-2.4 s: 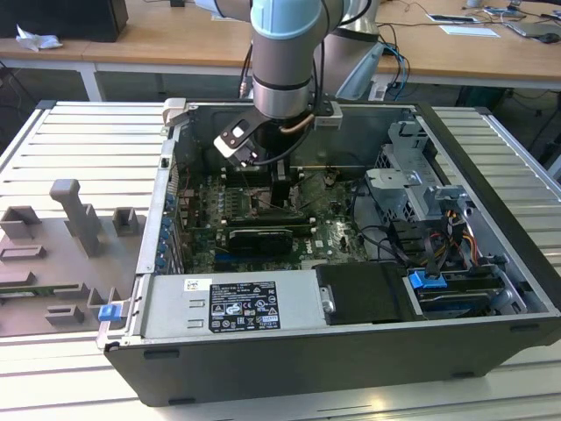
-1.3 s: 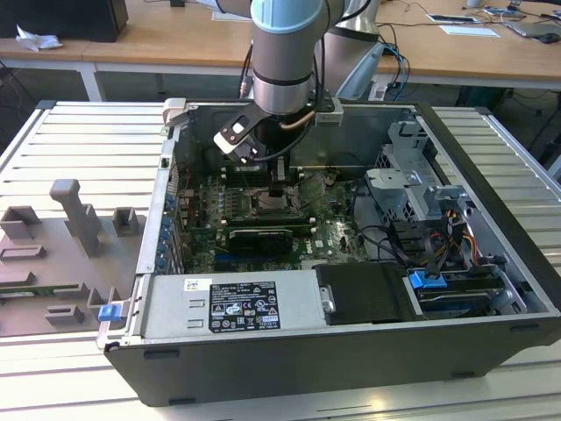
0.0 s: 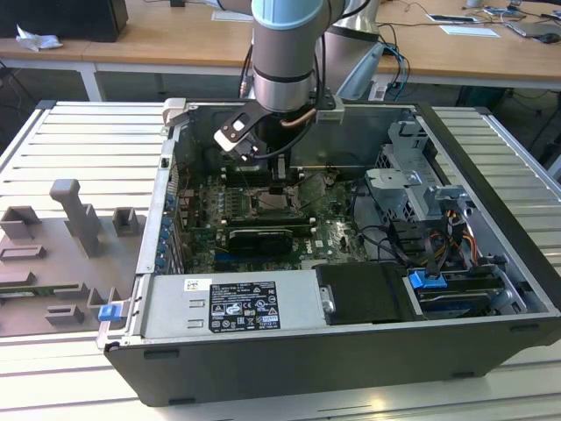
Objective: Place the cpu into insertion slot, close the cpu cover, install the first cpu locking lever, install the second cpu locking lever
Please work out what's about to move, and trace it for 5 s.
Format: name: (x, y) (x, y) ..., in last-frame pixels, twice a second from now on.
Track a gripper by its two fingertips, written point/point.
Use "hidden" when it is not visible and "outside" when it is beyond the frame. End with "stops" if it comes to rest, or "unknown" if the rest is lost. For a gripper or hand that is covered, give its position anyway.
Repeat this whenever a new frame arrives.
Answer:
gripper: (277, 195)/(277, 195) (278, 195)/(278, 195) (278, 194)/(278, 194) (278, 191)/(278, 190) (281, 188)/(281, 188) (286, 186)/(286, 186) (291, 184)/(291, 184) (292, 177)/(292, 176) (294, 176)/(294, 176) (311, 176)/(311, 176) (316, 179)/(316, 179)

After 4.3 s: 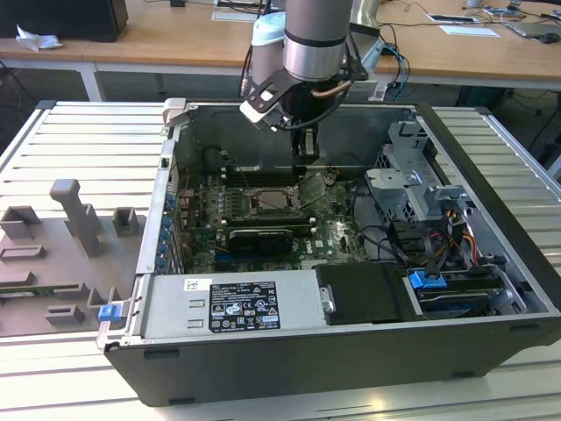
gripper: (300, 176)/(300, 176) (316, 179)/(316, 179) (318, 179)/(317, 179) (323, 179)/(322, 179) (326, 179)/(326, 179) (329, 179)/(329, 179) (333, 179)/(333, 179) (336, 179)/(336, 179) (340, 179)/(340, 179) (339, 184)/(339, 184) (337, 187)/(337, 187)

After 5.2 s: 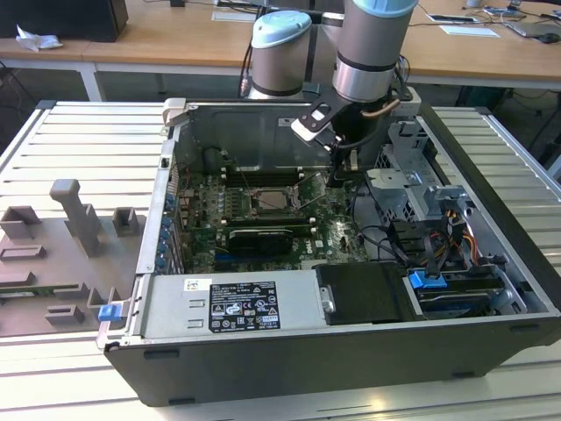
metal CPU socket cover: (309, 190) (309, 190) (307, 188) (304, 187) (301, 185) (297, 185) (293, 185) (285, 191) (277, 198) stops
CPU locking lever: (245, 179) (245, 179) (245, 179) (245, 179) (245, 179) (245, 179) (246, 179) (255, 180) (264, 180) stops
gripper: (337, 187)/(336, 187) (333, 187)/(333, 187) (329, 187)/(329, 187) (324, 187)/(324, 187) (321, 186)/(321, 186) (316, 186)/(316, 186) (310, 186)/(310, 186) (303, 186)/(303, 186) (297, 187)/(297, 187) (293, 188)/(293, 188) (290, 188)/(290, 188)

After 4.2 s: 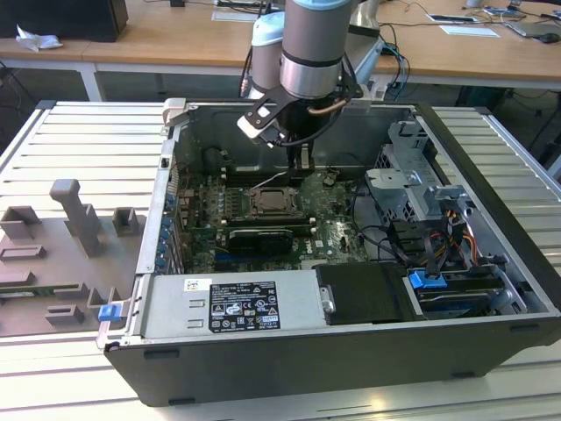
gripper: (295, 187)/(295, 187) (292, 188)/(292, 188) (288, 189)/(288, 189) (283, 190)/(283, 190) (277, 191)/(277, 191) stops

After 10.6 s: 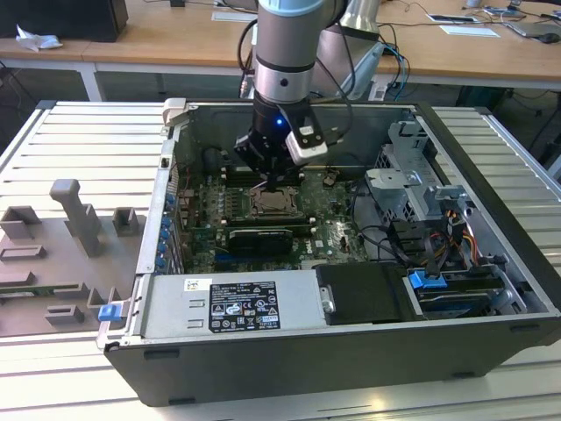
gripper: (272, 192)/(272, 192) (275, 190)/(274, 190) (275, 187)/(275, 187) (275, 185)/(275, 185) (274, 185)/(273, 185) (272, 183)/(272, 183) (272, 181)/(272, 181) (273, 180)/(273, 180) (274, 179)/(273, 179) (275, 177)/(274, 177) (278, 178)/(278, 178)

